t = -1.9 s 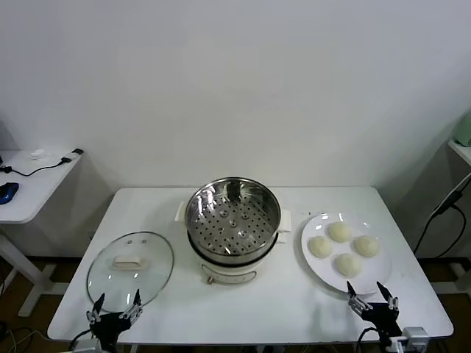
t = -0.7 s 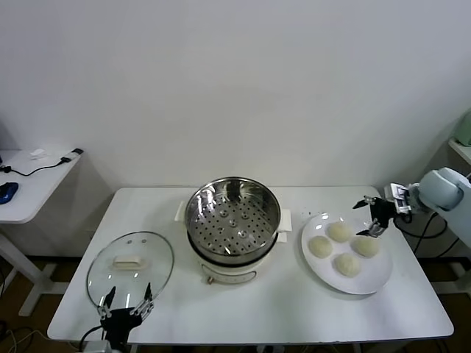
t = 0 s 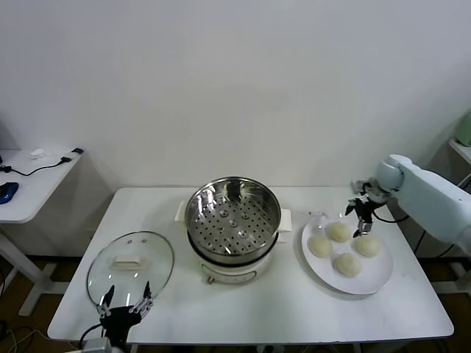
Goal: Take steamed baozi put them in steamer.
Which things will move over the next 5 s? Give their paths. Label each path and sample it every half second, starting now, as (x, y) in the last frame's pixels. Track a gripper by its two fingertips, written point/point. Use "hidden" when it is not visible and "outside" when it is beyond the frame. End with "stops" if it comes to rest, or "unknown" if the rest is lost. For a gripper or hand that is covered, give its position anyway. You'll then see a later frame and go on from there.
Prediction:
white baozi: (339, 232) (338, 231) (321, 224) (281, 208) (241, 191) (238, 197) (235, 202) stops
robot's left gripper: (112, 284)/(146, 279) (112, 283)/(146, 278) (112, 282)/(146, 277) (114, 280)/(148, 276) (112, 280)/(147, 276) (113, 279)/(148, 275) (112, 278)/(147, 273) (112, 275)/(147, 270) (111, 271)/(146, 266) (110, 274)/(145, 269) (109, 275)/(144, 270)
robot's right gripper: (345, 219)/(352, 241) (339, 222)/(344, 243) (336, 215)/(339, 231) (273, 166)/(284, 181) (231, 195)/(250, 203) (231, 199)/(249, 203) (224, 200)/(248, 205) (238, 178)/(263, 190) (314, 189)/(330, 213) (331, 228)/(338, 253) (323, 235)/(327, 258)

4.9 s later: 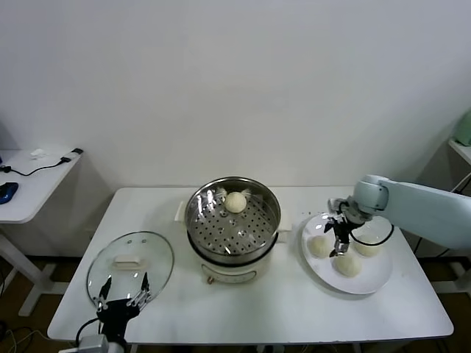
white baozi: (320, 246) (320, 239) (319, 232) (281, 179) (224, 204) (209, 218) stops
robot's left gripper: (109, 276)/(144, 270) (109, 274)/(144, 269) (109, 272)/(144, 267) (114, 268)/(149, 264) stops
robot's right gripper: (324, 235)/(328, 259) (321, 238)/(323, 258) (319, 213)/(322, 230) (264, 175)/(267, 194) (221, 201)/(223, 221) (211, 211)/(212, 230) (218, 196)/(222, 221) (300, 194)/(309, 220) (347, 237)/(355, 264) (350, 251)/(356, 277) (348, 253)/(352, 274)

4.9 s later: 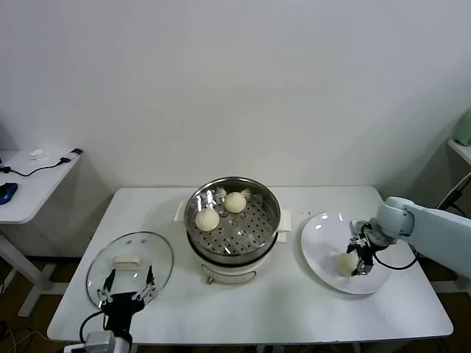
white baozi: (348, 265) (310, 245) (273, 226) (243, 225) (230, 242) stops
white baozi: hidden hidden hidden (366, 246) (366, 246) (366, 246) (366, 246) (366, 246) (366, 246) (365, 245) (356, 228)
robot's right gripper: (348, 255)/(353, 276) (331, 211)/(338, 232) (259, 191)/(279, 207) (227, 229)/(251, 235) (216, 243)/(242, 248) (234, 213)/(263, 222) (327, 186)/(347, 208) (366, 220)/(376, 245) (373, 233)/(379, 257) (366, 234)/(371, 255) (361, 224)/(366, 242)

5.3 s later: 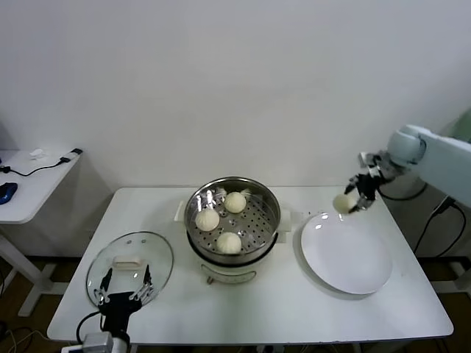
white baozi: (344, 204) (286, 200) (261, 212) (255, 222) stops
robot's left gripper: (110, 267)/(146, 263) (111, 266)/(147, 263) (110, 265)/(146, 262) (109, 263)/(145, 259) (109, 261)/(145, 257) (108, 253)/(145, 252) (102, 252)/(139, 253) (90, 250)/(126, 257) (108, 252)/(128, 265) (112, 250)/(125, 264) (117, 245)/(124, 257)
robot's right gripper: (340, 190)/(345, 208) (277, 183)/(282, 204) (262, 207)/(266, 227) (257, 213)/(261, 233) (250, 198)/(255, 223) (273, 133)/(260, 155) (343, 153)/(319, 163) (373, 234)/(345, 236) (372, 259)/(343, 259) (377, 260)/(347, 259) (380, 261)/(350, 260)

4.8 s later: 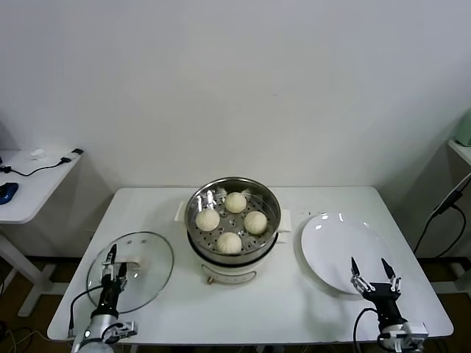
glass lid with white handle: (130, 271) (130, 271) (126, 268) (122, 249) (126, 210) (181, 210) (229, 211) (239, 213) (235, 214) stops
robot's left gripper: (116, 244)/(126, 258) (118, 251)/(122, 258) (121, 253)/(121, 254) (98, 230)/(99, 231) (109, 186)/(111, 188) (177, 186)/(178, 188) (217, 186)/(218, 188) (228, 188)/(229, 190) (224, 191)/(225, 193) (222, 192)/(223, 194) (224, 188)/(228, 201)
robot's right gripper: (379, 260)/(349, 259) (381, 262)/(350, 261) (381, 263)/(350, 261) (383, 260)/(352, 259) (379, 258)/(347, 258) (380, 262)/(348, 261) (386, 268)/(353, 266) (392, 267)/(359, 264) (393, 265)/(360, 262) (392, 266)/(359, 263) (387, 263)/(354, 260)

